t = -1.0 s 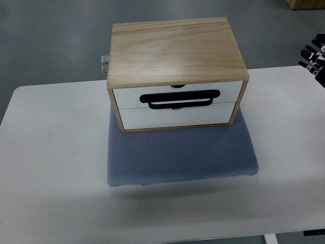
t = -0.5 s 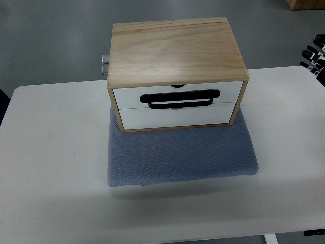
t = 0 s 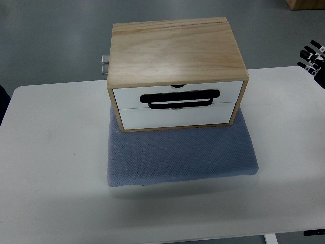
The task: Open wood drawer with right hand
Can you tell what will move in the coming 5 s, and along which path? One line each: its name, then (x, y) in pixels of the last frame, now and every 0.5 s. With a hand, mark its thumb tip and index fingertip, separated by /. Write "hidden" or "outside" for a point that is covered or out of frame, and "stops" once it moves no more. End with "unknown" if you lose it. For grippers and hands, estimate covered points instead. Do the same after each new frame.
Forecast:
black and white robot hand: (301, 53)/(311, 42) (300, 53)/(311, 41) (302, 50)/(313, 37) (306, 36)/(313, 17) (289, 40)/(284, 11) (256, 61)/(235, 21) (228, 91)/(194, 49) (204, 117)/(170, 79) (192, 127)/(161, 91) (191, 130)/(161, 96) (195, 135)/(165, 101)

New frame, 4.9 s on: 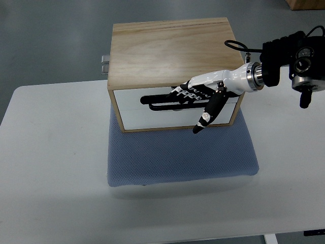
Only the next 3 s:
white-fronted wooden drawer with black handle: (179, 97) (178, 104) (181, 107) stops
black and white robot hand: (194, 132)/(166, 98) (199, 148)/(164, 114) (208, 156)/(170, 122) (216, 155)/(175, 121) (221, 75)/(196, 47) (237, 25)/(230, 2) (260, 28)/(267, 6)

